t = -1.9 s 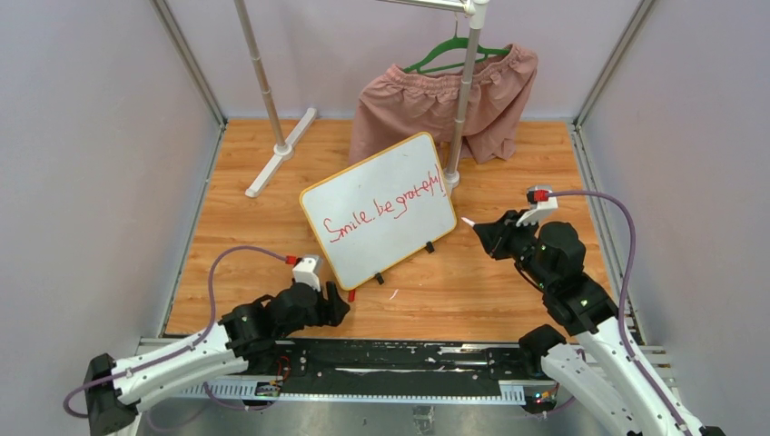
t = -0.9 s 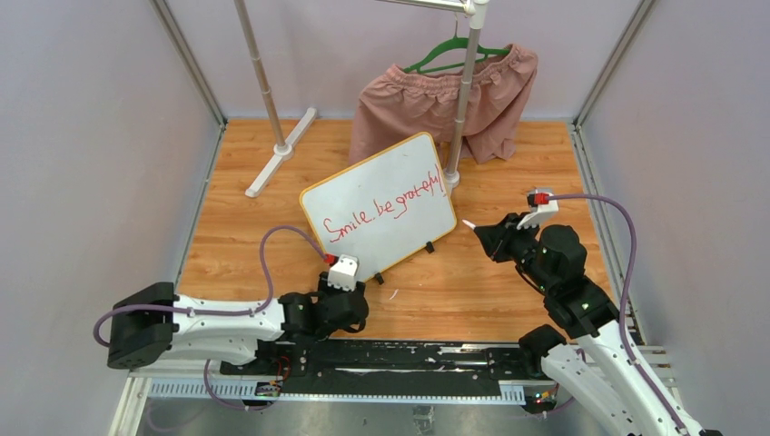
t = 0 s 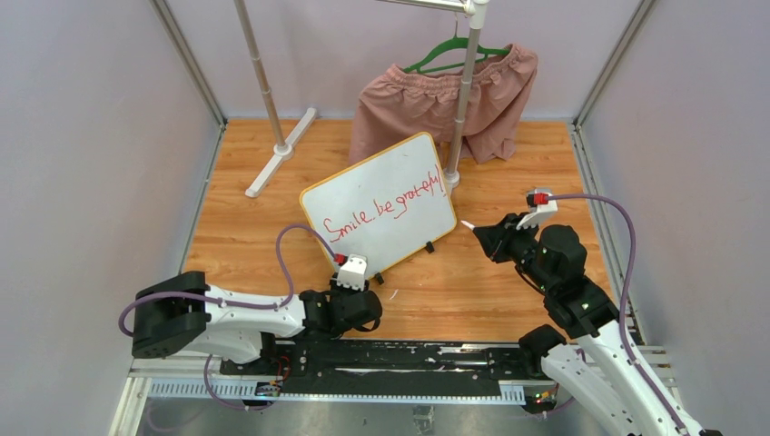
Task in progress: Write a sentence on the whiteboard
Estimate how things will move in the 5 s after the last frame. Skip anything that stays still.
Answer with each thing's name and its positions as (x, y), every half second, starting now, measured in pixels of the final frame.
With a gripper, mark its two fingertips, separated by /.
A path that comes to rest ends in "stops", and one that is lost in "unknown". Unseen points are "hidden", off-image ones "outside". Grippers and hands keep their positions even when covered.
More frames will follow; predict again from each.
red marker cap: hidden hidden hidden (356, 303) (362, 308) (367, 297) (369, 293) (368, 292) (368, 289) (372, 293) (379, 304)
white marker pen: (478, 230) (478, 230) (475, 233) (467, 240) (456, 248) (451, 252) (446, 259) (435, 262) (415, 262) (408, 269) (411, 286)
robot's left gripper: (349, 294)/(362, 297) (348, 296)/(355, 297) (346, 299)/(350, 300) (351, 311)/(354, 312) (360, 312)/(363, 313) (365, 300)/(367, 302) (365, 298)/(367, 299) (364, 294)/(366, 295) (361, 286)/(363, 289) (373, 302)/(375, 305) (381, 313)/(382, 316)
robot's right gripper: (476, 228)/(478, 228) (476, 228)/(478, 228) (474, 231)/(477, 231) (466, 237)/(468, 236) (454, 248)/(456, 247) (449, 252)/(450, 252) (447, 255)/(448, 254) (439, 270)/(440, 269) (413, 263)/(414, 261) (408, 268)/(409, 266) (423, 300)/(424, 297)

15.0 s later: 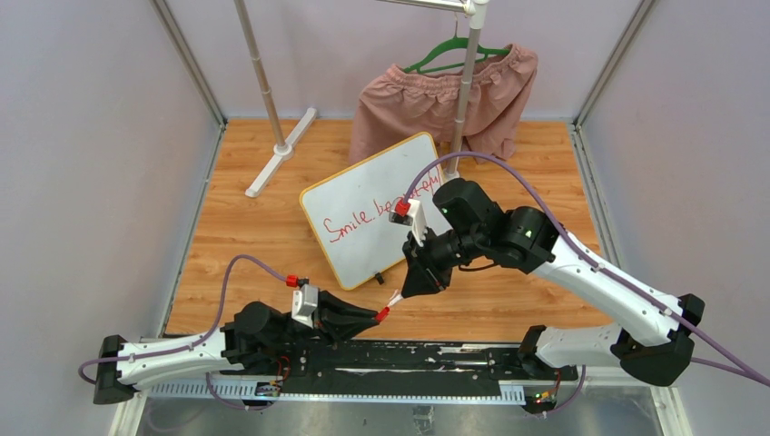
red marker cap: (381, 314) (381, 315) (382, 316) (384, 316) (388, 312) (398, 297) (404, 291) (403, 277) stops
white marker pen: (401, 297) (397, 301) (396, 303) (397, 303) (400, 300) (419, 291) (428, 289) (437, 283) (439, 273) stops
robot's left gripper: (379, 315)/(379, 319) (378, 315)/(379, 319) (380, 316)/(380, 320) (380, 315)/(381, 319) (383, 319)/(384, 322) (370, 282)/(383, 314) (359, 274)/(377, 294) (348, 285)/(371, 299) (344, 286)/(369, 298) stops
robot's right gripper: (403, 294)/(404, 291) (401, 297)/(401, 295) (395, 302)/(396, 299) (396, 304)/(397, 301) (392, 310)/(393, 308) (417, 288)/(419, 286) (426, 293)/(428, 292) (434, 283)/(436, 282) (436, 270)/(438, 270) stops

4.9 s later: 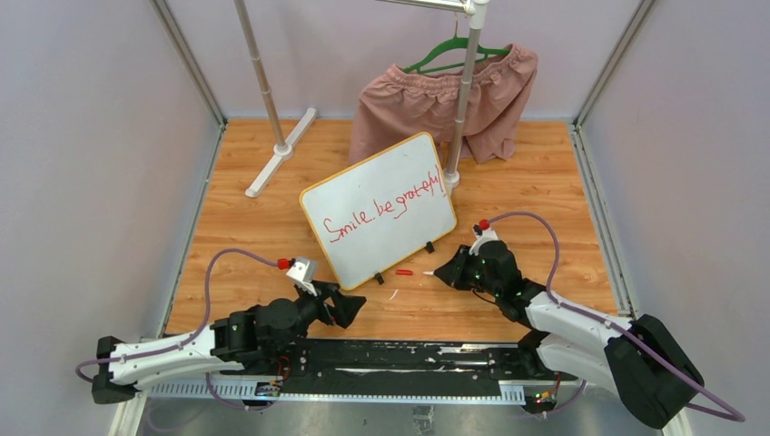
red marker cap: (404, 272) (404, 272) (404, 272) (408, 284) (413, 289) (413, 289) hidden hidden hidden hidden (389, 288)
white marker pen: (440, 273) (442, 273) (421, 262) (414, 280) (430, 274) (489, 237) (516, 245) (533, 249) (534, 250) (527, 238) (474, 240)
robot's left gripper: (339, 284)/(365, 295) (337, 281)/(363, 292) (337, 281)/(363, 292) (336, 281)/(361, 292) (339, 282)/(366, 297) (379, 266)/(411, 288) (413, 283)/(435, 300) (408, 286)/(423, 295) (411, 289)/(416, 292) (411, 285)/(412, 285) (386, 291)/(386, 291)
robot's right gripper: (436, 270)/(438, 271) (438, 271)/(440, 271) (417, 259)/(419, 259) (411, 279)/(413, 280) (420, 275)/(421, 276) (498, 238)/(500, 238) (533, 246)/(536, 246) (535, 247)/(538, 248) (537, 248)/(540, 249) (529, 239)/(532, 238) (472, 237)/(474, 235)

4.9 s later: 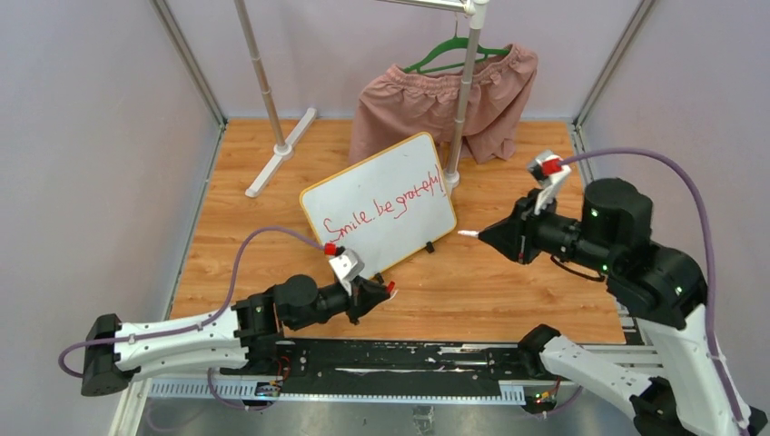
red marker cap: (390, 288) (384, 285) (384, 285) (380, 281) (378, 279) (378, 279) (378, 279) (376, 284) (373, 291) (378, 295) (388, 296)
white marker pen: (480, 235) (431, 273) (410, 266) (398, 267) (394, 267) (393, 268) (391, 269) (388, 274) hidden hidden (405, 284)
robot's left gripper: (389, 289)/(389, 290) (385, 286)/(385, 287) (385, 286)/(385, 286) (380, 280)/(381, 281) (380, 280)/(380, 280) (378, 279)/(379, 280) (380, 281)/(380, 281) (380, 285)/(380, 285) (378, 291)/(378, 292) (374, 294)/(374, 295) (379, 286)/(379, 286)
robot's right gripper: (479, 233)/(482, 231) (430, 275)/(431, 271) (408, 271)/(410, 267) (394, 273)/(396, 269) (391, 270)/(393, 267) (392, 272)/(394, 268) (388, 274)/(390, 271) (384, 280)/(386, 277) (378, 287)/(380, 284) (372, 289)/(374, 287) (372, 291)/(397, 260)

